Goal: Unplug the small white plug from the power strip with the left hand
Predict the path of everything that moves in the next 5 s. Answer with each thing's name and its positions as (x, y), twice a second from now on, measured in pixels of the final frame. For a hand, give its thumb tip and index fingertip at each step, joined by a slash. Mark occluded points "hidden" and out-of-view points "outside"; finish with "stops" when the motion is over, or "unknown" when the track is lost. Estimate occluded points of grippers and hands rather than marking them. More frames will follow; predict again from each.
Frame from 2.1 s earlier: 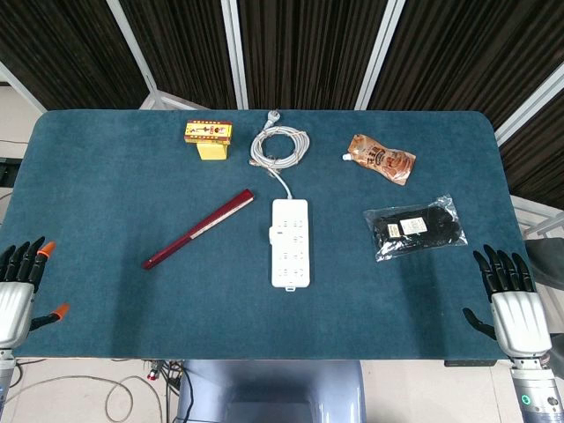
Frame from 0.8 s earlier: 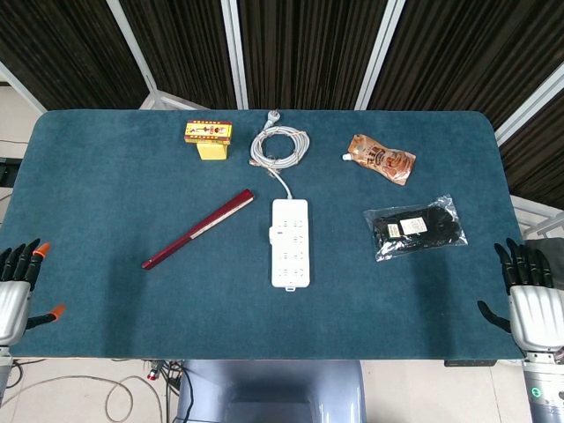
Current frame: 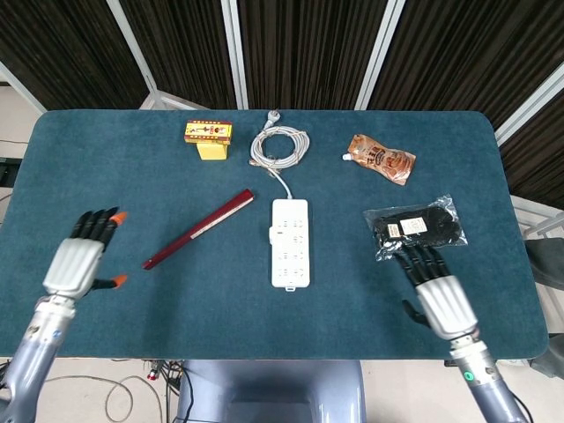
left robot hand: (125, 277)/(125, 213) (184, 242)/(193, 182) (223, 231)/(235, 174) (245, 232)/(258, 177) (261, 236)/(274, 191) (278, 242)/(289, 211) (280, 250)/(289, 220) (279, 248)/(286, 224) (281, 250)/(287, 226) stops
right robot hand: (404, 301)/(394, 254) (345, 322)/(324, 290) (318, 321)/(298, 289) (301, 315)/(278, 279) (296, 314)/(274, 278) (295, 314)/(274, 279) (297, 316)/(277, 281) stops

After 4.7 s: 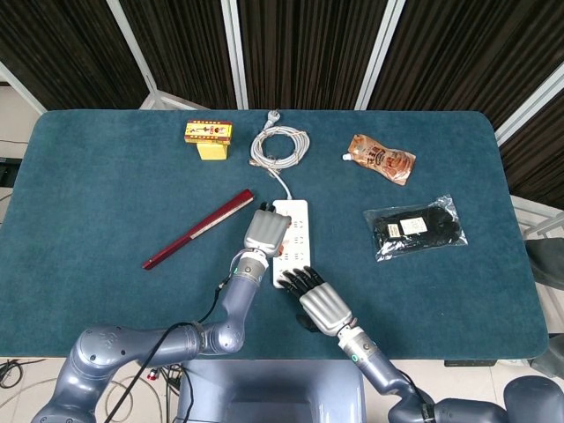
left robot hand: (282, 246)/(288, 226) (284, 246)/(289, 226) (285, 245)/(291, 226) (288, 244)/(293, 226) (288, 244)/(294, 226) (289, 244)/(294, 226) (290, 245)/(296, 227) (292, 246)/(298, 228) (292, 245)/(297, 229) (294, 245)/(297, 229) (295, 237)/(297, 219)

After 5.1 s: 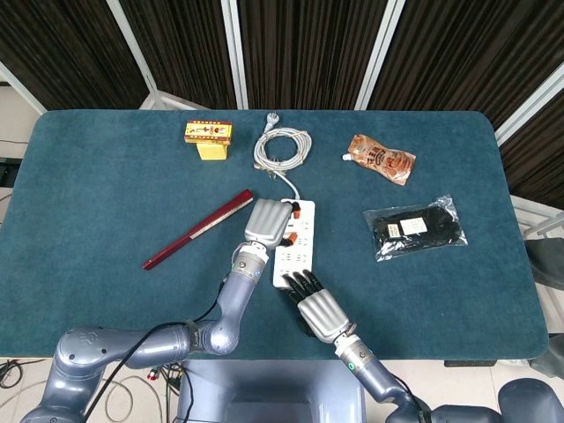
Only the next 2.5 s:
small white plug: (284, 225) (273, 213) (249, 222) hidden hidden (210, 272)
left robot hand: (295, 234)/(297, 217) (283, 223)/(284, 204) (255, 231)/(256, 212) (240, 251)/(247, 215) (217, 262)/(222, 213) (194, 260)/(194, 206)
right robot hand: (300, 319)/(281, 289) (300, 319)/(275, 279) (310, 292)/(293, 249) (328, 283)/(313, 240) (361, 275)/(351, 231) (394, 272)/(389, 226)

